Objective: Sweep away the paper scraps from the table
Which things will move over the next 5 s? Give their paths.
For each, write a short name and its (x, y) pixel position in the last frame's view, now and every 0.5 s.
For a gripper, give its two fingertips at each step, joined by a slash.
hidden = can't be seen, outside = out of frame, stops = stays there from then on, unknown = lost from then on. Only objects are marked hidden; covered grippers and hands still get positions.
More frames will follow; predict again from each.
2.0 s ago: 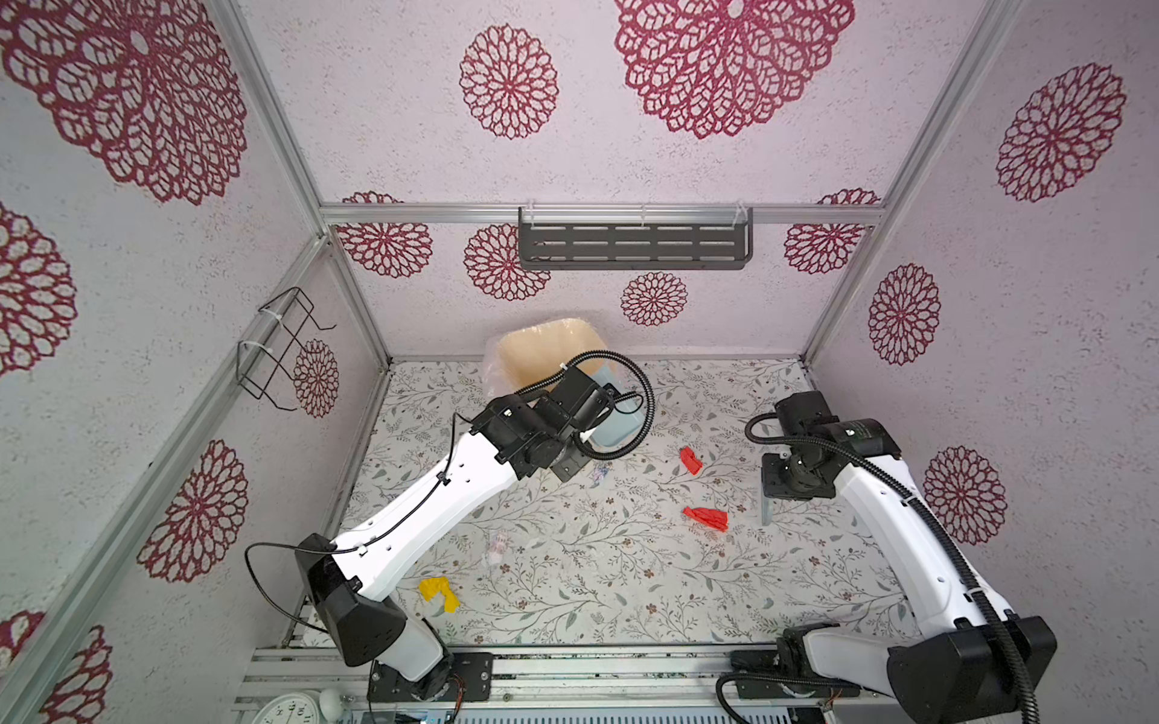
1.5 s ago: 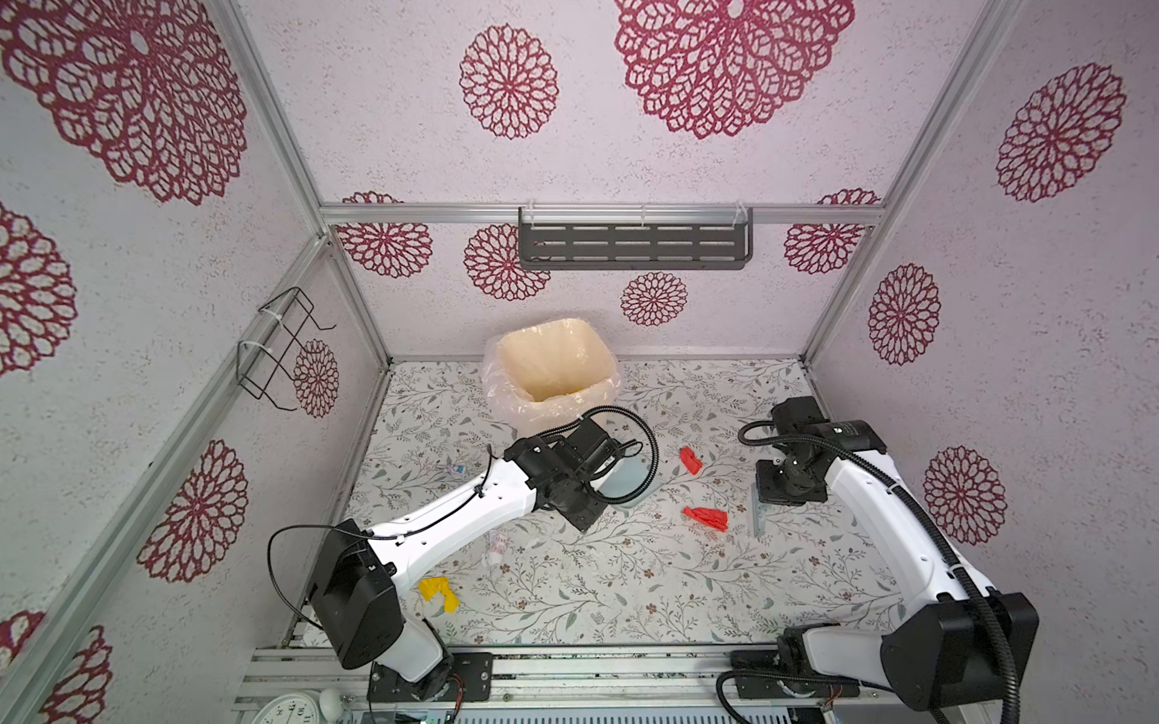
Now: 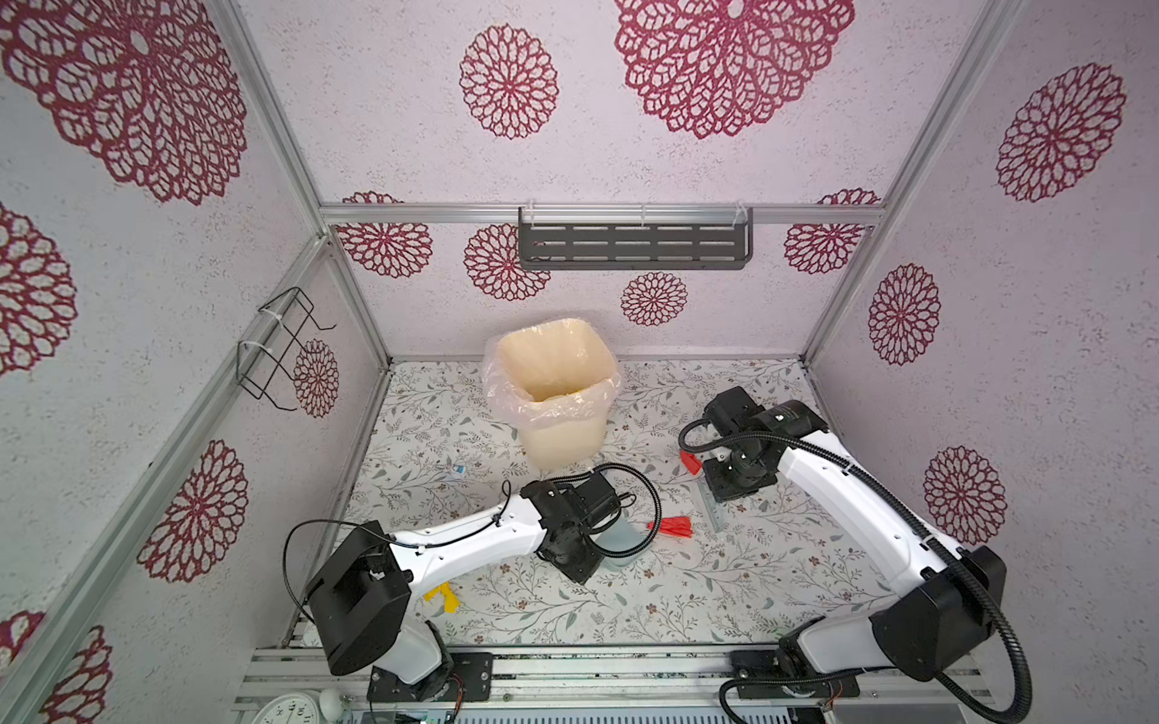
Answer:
light blue dustpan: (618, 534) (621, 546) (622, 552) (621, 553) (621, 551) (620, 549) (618, 539) (616, 517) (616, 471) (583, 412) (531, 368)
light blue hand brush: (715, 503) (699, 519) (691, 513) (683, 508) (666, 516) (651, 517) (673, 503) (693, 497) stops
large red paper scrap: (672, 527) (659, 532) (653, 535) (647, 537) (631, 544) (615, 553) (624, 539) (628, 504) (625, 451) (583, 414) (534, 378)
robot's left gripper: (578, 567)/(587, 574) (579, 578)/(588, 586) (575, 583)/(584, 590) (577, 585)/(586, 593) (574, 585)/(582, 593) (575, 580)/(584, 587) (575, 572)/(584, 579) (575, 551)/(585, 558) (584, 504)/(595, 511) (553, 454)/(565, 459) (495, 418)/(508, 422)
robot's right gripper: (723, 491)/(726, 490) (705, 511)/(708, 509) (701, 498)/(704, 496) (691, 497)/(694, 495) (664, 513)/(666, 511) (649, 522)/(652, 520) (675, 507)/(678, 506) (711, 483)/(715, 482) stops

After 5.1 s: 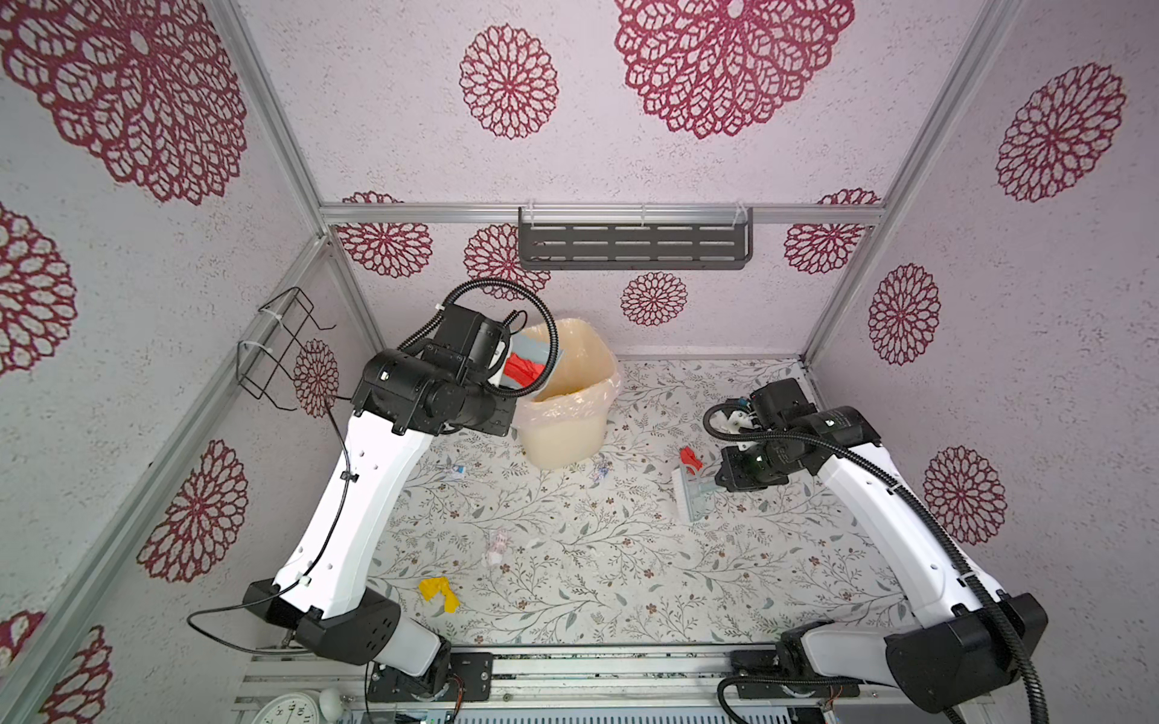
light blue dustpan: (520, 360) (531, 348) (541, 340) (540, 335) (543, 321) (587, 367) (625, 472) (607, 514) (604, 522) (607, 532) (621, 545)
light blue hand brush: (695, 492) (695, 492) (694, 492) (694, 492) (700, 479) (728, 431) (728, 416) (706, 440) (685, 468) (661, 496) (672, 492)
small red paper scrap: (690, 460) (690, 460) (690, 460) (690, 460) (690, 460) (690, 460) (690, 460) (690, 460) (676, 486) (656, 516) (645, 525)
robot's left gripper: (490, 408)/(503, 412) (489, 385)/(501, 390) (493, 377)/(502, 386) (492, 364)/(497, 374) (495, 353)/(503, 363) (540, 404)/(550, 413) (576, 497)/(586, 505) (564, 540)/(574, 547) (558, 557)/(569, 563) (561, 564)/(571, 570) (570, 571)/(580, 579)
robot's right gripper: (719, 481)/(722, 480) (719, 480)/(723, 480) (718, 480)/(721, 480) (718, 480)/(721, 480) (721, 475)/(724, 475) (741, 429)/(745, 428) (734, 415)/(738, 414) (712, 435)/(715, 433) (690, 464)/(693, 462) (666, 499)/(668, 496) (678, 492)/(681, 490)

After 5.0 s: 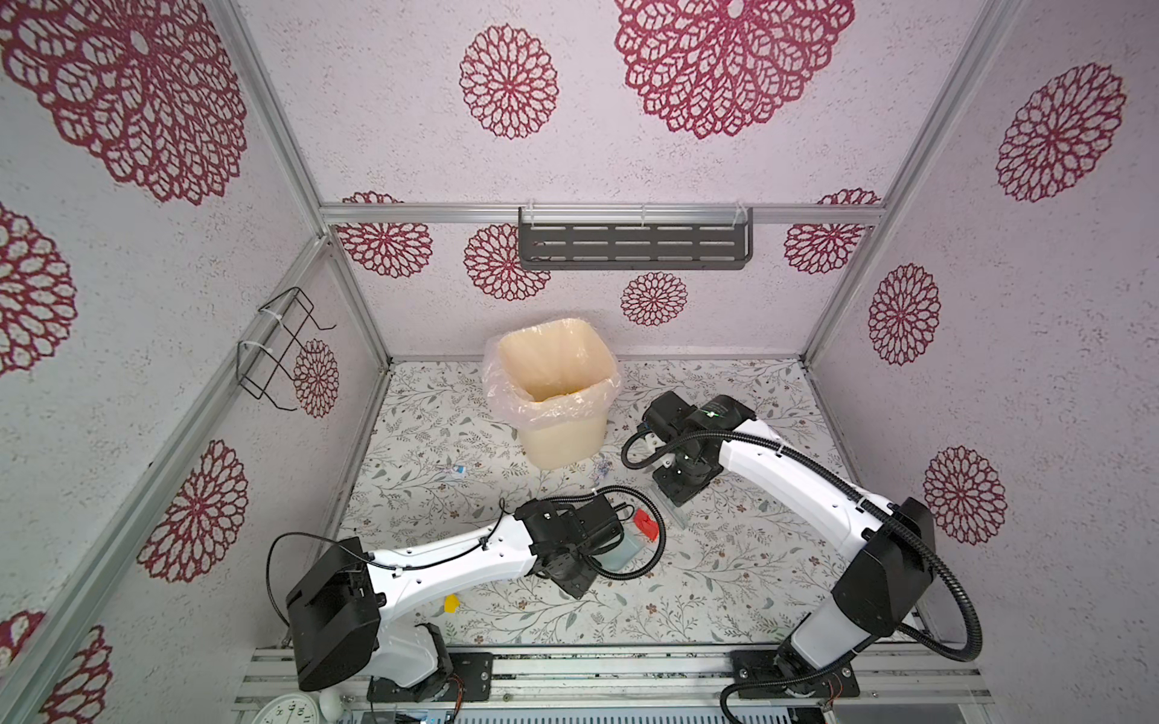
light blue dustpan: (621, 545) (625, 547) (624, 543) (623, 538) (622, 536) (618, 531) (616, 525) (617, 498) (599, 462) (531, 405) (522, 383)
light blue hand brush: (672, 492) (681, 492) (671, 495) (661, 497) (652, 516) (672, 504) (688, 496) (684, 494) stops
small red paper scrap: (645, 525) (646, 527) (643, 526) (640, 525) (610, 543) (604, 537) (601, 529) (603, 497) (583, 464) (522, 416) (514, 392)
robot's left gripper: (570, 571)/(580, 579) (576, 573)/(584, 582) (574, 574)/(583, 582) (576, 574)/(584, 582) (580, 572)/(588, 580) (576, 567)/(585, 575) (572, 558)/(582, 565) (574, 532)/(584, 540) (554, 505)/(566, 512) (497, 456)/(510, 460) (469, 411)/(482, 414)
robot's right gripper: (678, 492)/(681, 490) (687, 484)/(690, 482) (680, 485)/(683, 483) (670, 492)/(673, 490) (642, 512)/(645, 511) (675, 494)/(679, 492) (699, 485)/(702, 484) stops

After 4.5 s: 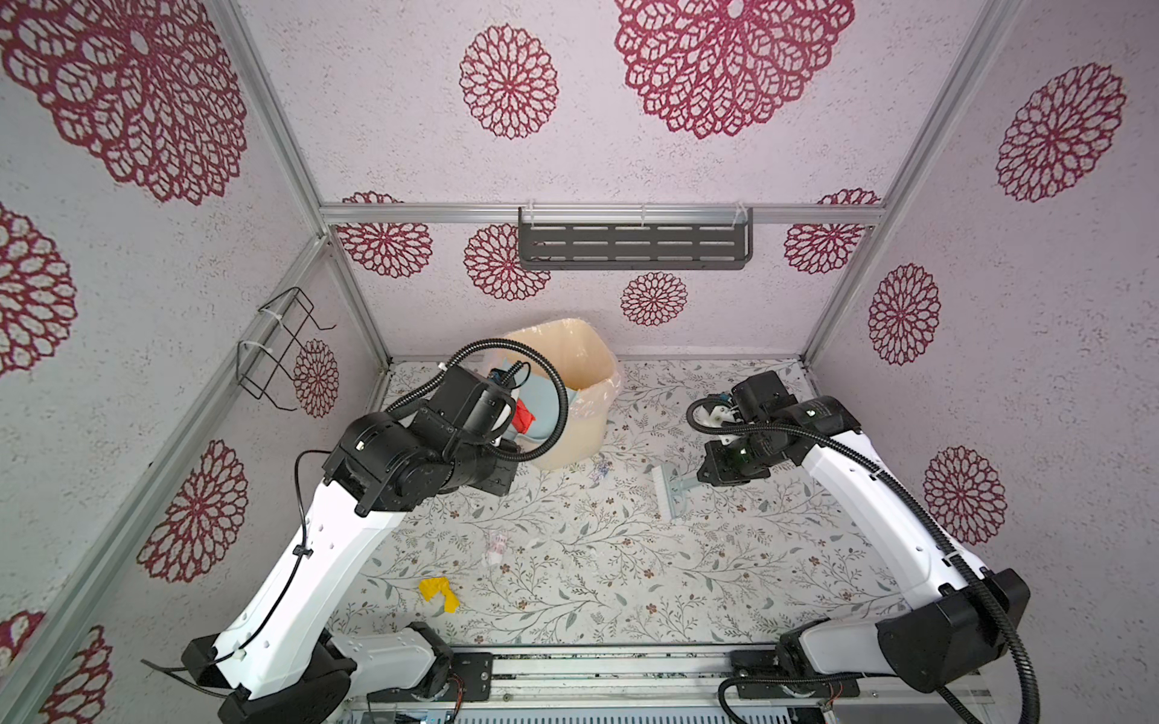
light blue dustpan: (531, 405) (522, 383) (514, 360) (523, 359) (531, 347) (531, 334) (526, 320) (520, 348) (514, 406) (509, 463) (519, 472)
light blue hand brush: (677, 489) (677, 489) (677, 489) (677, 489) (677, 486) (676, 485) (662, 488) (644, 491) (628, 491) (612, 491) (621, 509)
small red paper scrap: (522, 416) (514, 392) (507, 367) (519, 371) hidden hidden hidden hidden hidden hidden hidden
robot's left gripper: (497, 456)/(510, 460) (469, 411)/(482, 414) (478, 399)/(490, 404) (479, 394)/(490, 401) (477, 372)/(486, 381) (490, 356)/(494, 367) (489, 347)/(497, 357) (470, 403)/(483, 410) (467, 477)/(481, 480) (479, 510)/(492, 512) (484, 520)/(497, 523)
robot's right gripper: (701, 477)/(704, 477) (701, 476)/(704, 476) (704, 474)/(707, 474) (704, 474)/(707, 474) (704, 471)/(707, 471) (703, 472)/(706, 471) (694, 474)/(697, 474) (663, 482)/(665, 480) (636, 468)/(638, 464) (621, 464)/(621, 460) (615, 471)/(615, 467)

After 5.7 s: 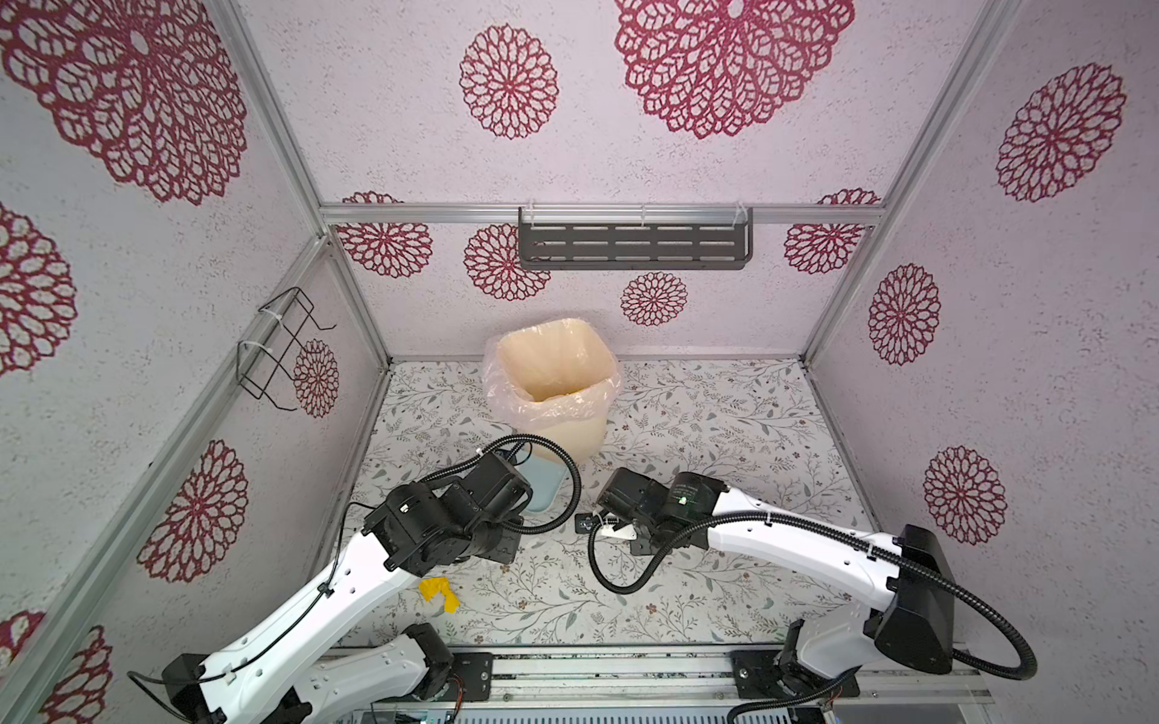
light blue dustpan: (534, 485) (566, 506) (596, 530) (613, 545) (614, 557) (613, 561) (614, 561) (615, 559) (614, 552) (617, 514) (607, 465)
light blue hand brush: (634, 536) (650, 507) (661, 489) (657, 484) (651, 484) (642, 496) (634, 510) (638, 506) (660, 486) (679, 487) (682, 488)
blue and white paper scrap: hidden (627, 525) (627, 527) (627, 530) (627, 530) (627, 539) (626, 552) (623, 558) (625, 548) (623, 514) (606, 469)
robot's left gripper: (499, 531)/(511, 534) (523, 543)/(535, 548) (556, 563)/(566, 569) (567, 577)/(577, 584) (570, 594)/(580, 600) (569, 595)/(578, 601) (569, 593)/(579, 600) (576, 585)/(586, 592) (574, 578)/(584, 585) (574, 551)/(584, 558) (573, 513)/(585, 521)
robot's right gripper: (638, 520)/(638, 517) (654, 495)/(655, 491) (668, 483)/(669, 480) (664, 488)/(666, 486) (658, 488)/(660, 485) (654, 493)/(657, 490) (631, 511)/(633, 509) (639, 504)/(642, 502) (671, 483)/(674, 482) (699, 475)/(702, 475) (697, 479)/(700, 478)

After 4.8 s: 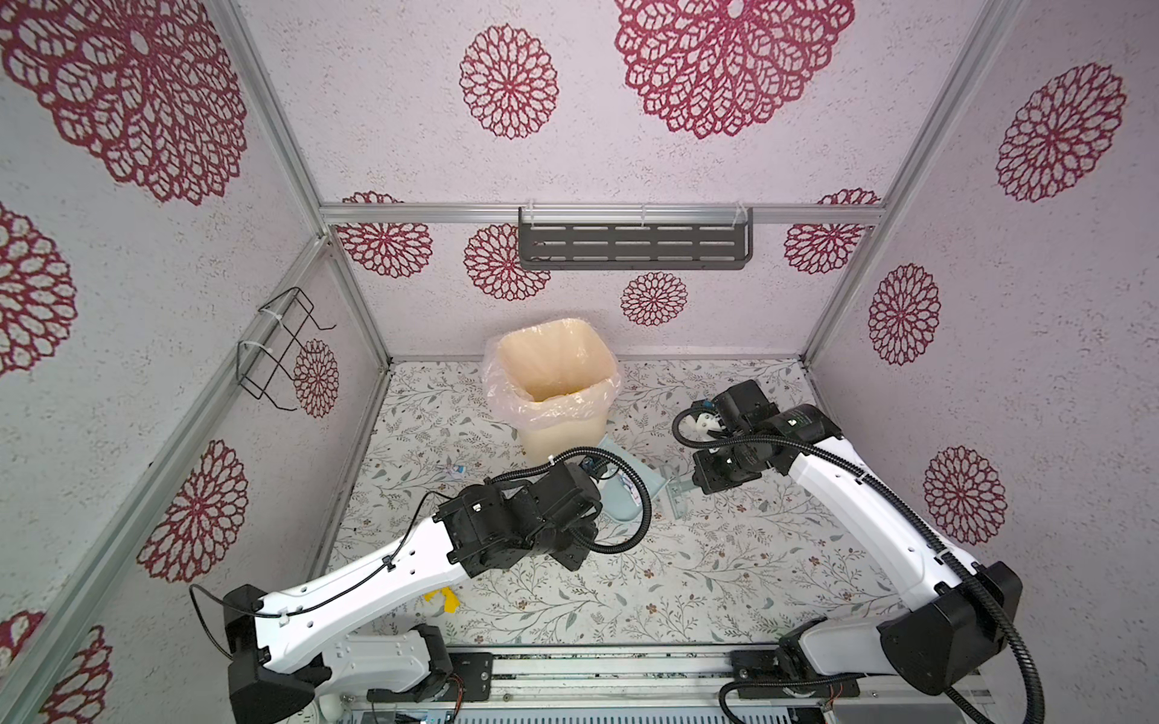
light blue dustpan: (621, 487) (585, 433) (511, 393) (511, 367) (516, 362) (534, 360) (543, 349) (536, 343) (528, 336) (511, 380) (484, 402)
light blue hand brush: (685, 491) (677, 483) (681, 485) (684, 485) (688, 485) (686, 485) (685, 487) (666, 495) (648, 503) (583, 527) (516, 543)
blue and white paper scrap: (619, 489) (585, 440) (513, 400) (511, 371) (518, 364) (540, 367) hidden hidden hidden hidden hidden
robot's left gripper: (579, 526)/(590, 533) (545, 482)/(557, 488) (478, 445)/(492, 447) (472, 407)/(485, 410) (480, 396)/(491, 401) (488, 383)/(497, 392) (502, 374)/(507, 385) (496, 361)/(501, 372) (489, 366)/(499, 375) (472, 426)/(484, 432) (452, 459)/(465, 464)
robot's right gripper: (697, 480)/(700, 479) (698, 474)/(701, 473) (704, 472)/(707, 472) (707, 474)/(710, 473) (710, 474)/(713, 474) (708, 475)/(712, 474) (708, 478)/(711, 478) (706, 478)/(710, 477) (686, 493)/(689, 493) (617, 517)/(619, 517) (549, 530)/(552, 530)

